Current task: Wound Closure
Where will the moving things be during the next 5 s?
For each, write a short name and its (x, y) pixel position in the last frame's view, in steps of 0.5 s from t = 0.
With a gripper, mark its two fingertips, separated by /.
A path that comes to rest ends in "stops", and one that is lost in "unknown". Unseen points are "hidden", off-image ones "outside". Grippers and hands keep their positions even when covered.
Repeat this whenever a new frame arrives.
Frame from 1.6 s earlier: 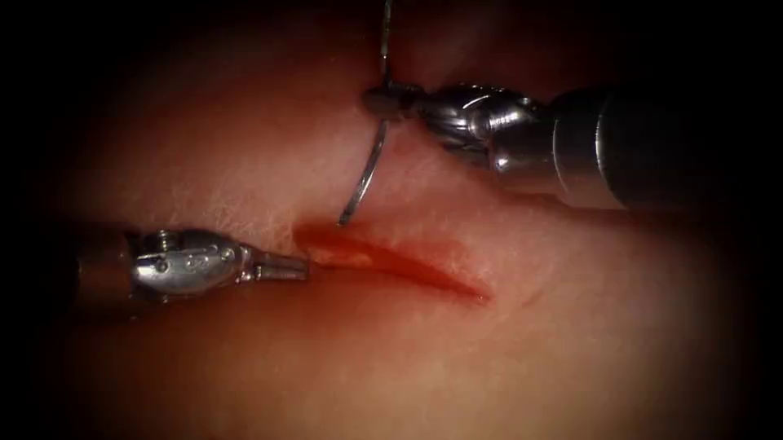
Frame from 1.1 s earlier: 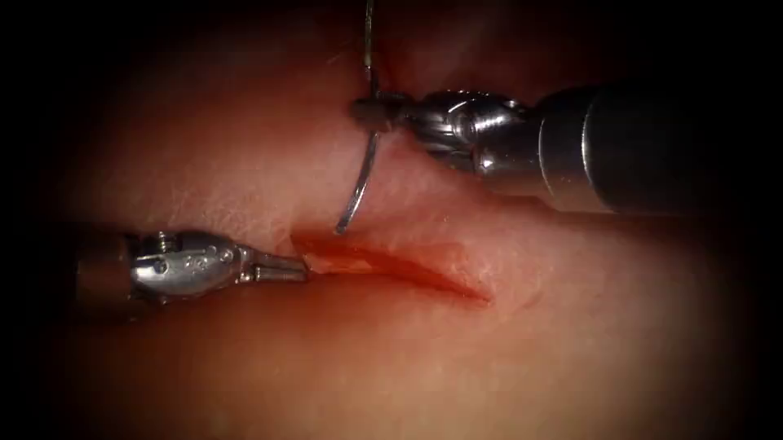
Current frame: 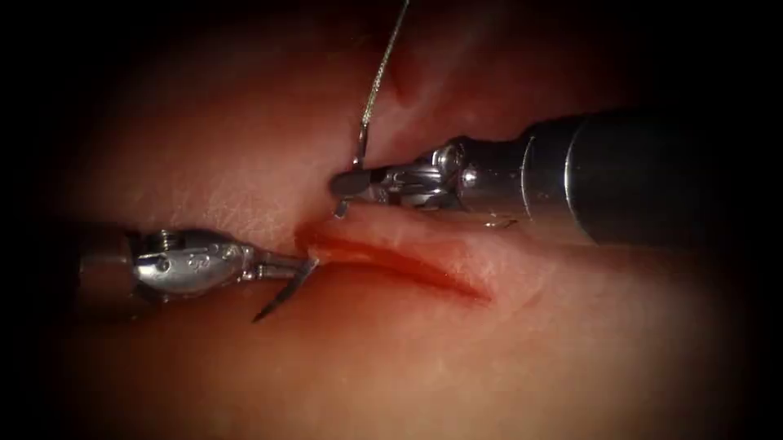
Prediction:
curved suture needle: (328, 229) (332, 224) (336, 219) (340, 215) (346, 213) (347, 213) (339, 225) (324, 302) (281, 183) hidden hidden
green braided suture thread: (385, 61) (381, 58) (378, 54) (373, 51) (368, 49) (366, 49) (363, 64) (489, 67) (477, 98) (434, 108) (459, 115)
left gripper: (307, 264)/(305, 276) (295, 254)/(295, 286) (283, 243)/(285, 296) (284, 236)/(286, 306) (336, 243)/(335, 313) (357, 262)/(356, 314) (329, 282)/(328, 310) (300, 365)/(295, 401) (257, 236)/(254, 277) (257, 0)/(261, 23) (331, 136)/(335, 166)
right gripper: (333, 180)/(330, 187) (358, 187)/(353, 207) (383, 195)/(375, 227) (402, 200)/(392, 244) (400, 200)/(388, 246) (394, 200)/(383, 246) (393, 200)/(382, 246) (387, 191)/(376, 241) (396, 185)/(389, 243) (421, 169)/(415, 227) (451, 159)/(441, 202)

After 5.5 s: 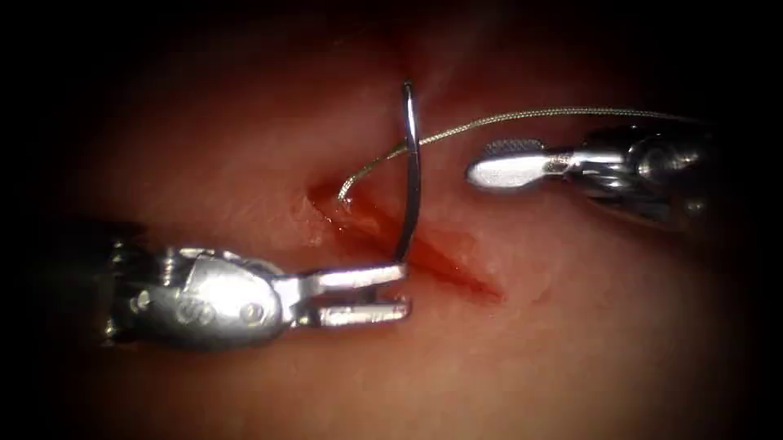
curved suture needle: (407, 193) (417, 197) (419, 201) (420, 206) (421, 211) (426, 216) (409, 208) (387, 194) (395, 192) (403, 189) (405, 189)
green braided suture thread: (483, 122) (473, 118) (471, 117) (465, 118) (457, 118) (455, 117) (453, 117) (448, 114) (444, 105) stops
left gripper: (405, 271)/(409, 309) (422, 286)/(424, 320) (427, 293)/(427, 327) (407, 273)/(414, 352) (383, 245)/(397, 383) (313, 246)/(303, 430) (244, 211)/(231, 286) (287, 212)/(285, 225) (325, 218)/(323, 227) (355, 225)/(351, 231) (351, 236)/(343, 242)
right gripper: (482, 150)/(467, 176) (428, 168)/(422, 179) (394, 180)/(390, 188) (388, 180)/(385, 187) (389, 178)/(386, 185) (393, 176)/(390, 182) (382, 147)/(377, 158) (368, 122)/(359, 137) (379, 115)/(368, 132) (388, 110)/(375, 128) (390, 110)/(376, 128)

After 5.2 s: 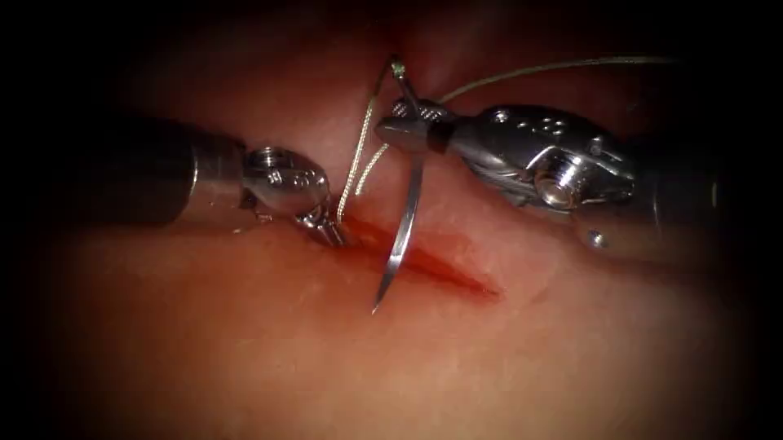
curved suture needle: (406, 189) (410, 175) (389, 158) (372, 147) (362, 156) (364, 165) (366, 170) (362, 172) (358, 174) stops
green braided suture thread: (443, 103) (443, 88) (438, 102) (432, 114) (432, 112) (442, 112) (445, 111) (443, 104) (440, 98) stops
left gripper: (350, 241)/(340, 247) (351, 238)/(341, 243) (331, 249)/(322, 254) (313, 257)/(305, 263) (291, 260)/(281, 268) (278, 281)/(268, 290) (284, 290)/(274, 300) (294, 285)/(285, 295) (303, 280)/(296, 290) (291, 269)/(283, 278) (276, 289)/(268, 300)
right gripper: (390, 110)/(377, 128) (396, 93)/(384, 111) (375, 78)/(365, 94) (354, 68)/(347, 83) (342, 78)/(335, 94) (346, 87)/(337, 104) (352, 91)/(342, 109) (356, 93)/(344, 111) stops

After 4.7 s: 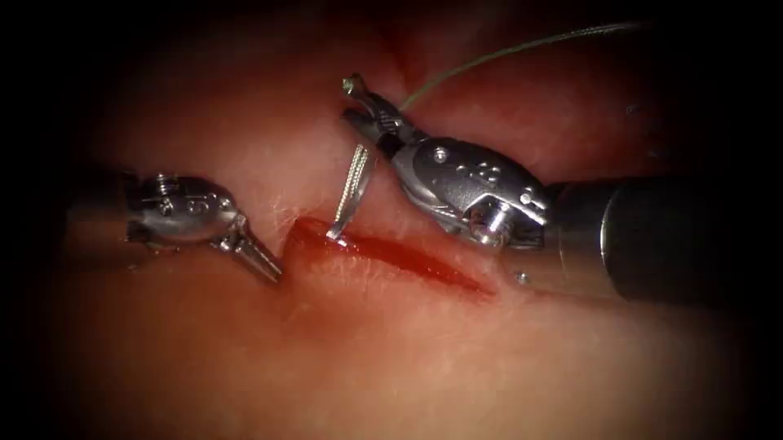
curved suture needle: (352, 176) (354, 172) (354, 173) (352, 174) (350, 175) (344, 179) (344, 186) (335, 196) (293, 236) (283, 246) (307, 237)
green braided suture thread: (434, 90) (438, 95) (438, 90) (436, 88) (435, 92) (436, 99) (445, 105) (447, 112) (431, 105) (426, 103) (447, 103)
left gripper: (284, 273)/(276, 282) (270, 299)/(263, 312) (282, 295)/(275, 307) (283, 296)/(276, 308) (278, 296)/(271, 308) (275, 297)/(269, 309) (274, 297)/(267, 308) (269, 301)/(262, 310) (271, 299)/(263, 309) (270, 299)/(261, 310) (262, 267)/(255, 283)
right gripper: (358, 94)/(343, 114) (358, 88)/(341, 106) (365, 87)/(347, 105) (366, 89)/(346, 104) (364, 92)/(346, 104) (353, 108)/(339, 117) (350, 120)/(341, 126) (338, 132)/(329, 138) (298, 189)/(291, 196) (288, 199)/(269, 192) (381, 184)/(358, 210)

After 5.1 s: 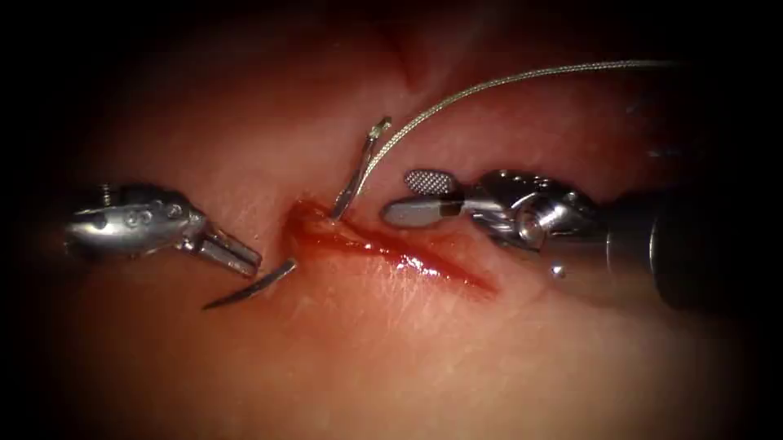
curved suture needle: (313, 235) (319, 230) (322, 229) (354, 240) (347, 253) (308, 279) (265, 251) (224, 128) (202, 59) hidden hidden
green braided suture thread: (453, 103) (455, 108) (459, 112) (463, 132) (447, 147) (416, 148) (397, 142) (395, 135) (418, 129) (417, 132) (399, 145)
left gripper: (261, 259)/(253, 276) (273, 229)/(245, 292) (280, 252)/(251, 304) (292, 263)/(274, 295) (298, 287)/(283, 310) (270, 307)/(254, 332) (211, 262)/(198, 288) (134, 129)/(128, 154) (128, 49)/(125, 72) outside outside
right gripper: (405, 180)/(382, 215) (412, 192)/(393, 230) (407, 196)/(389, 232) (401, 200)/(383, 239) (397, 203)/(380, 243) (396, 205)/(379, 244) (410, 189)/(391, 230) (448, 147)/(424, 193) (374, 194)/(371, 209) (333, 236)/(330, 249) (313, 256)/(310, 268)

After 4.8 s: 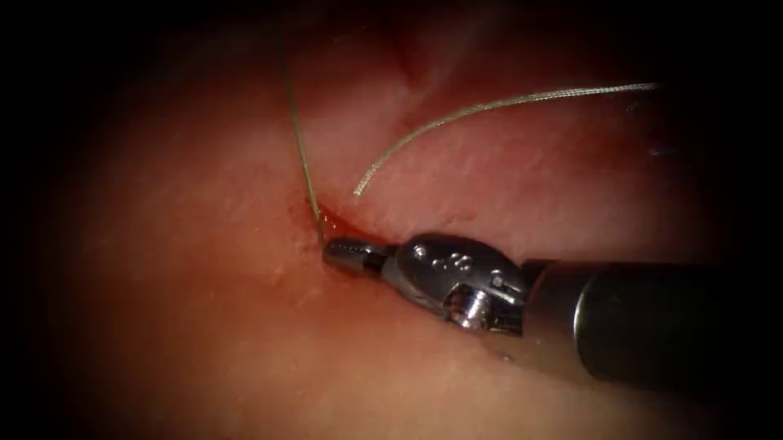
green braided suture thread: (410, 134) (384, 160) (358, 186) (334, 202) (318, 200) (316, 193) (310, 214) (302, 231) (284, 223) (267, 215) (263, 211)
right gripper: (327, 244)/(324, 257) (293, 273)/(290, 286) (260, 302)/(256, 315) (241, 328)/(230, 365) (263, 325)/(239, 409) (323, 234)/(301, 307) (254, 318)/(241, 361) (207, 379)/(201, 402) (245, 311)/(232, 358) (282, 243)/(264, 314) (277, 272)/(267, 307)

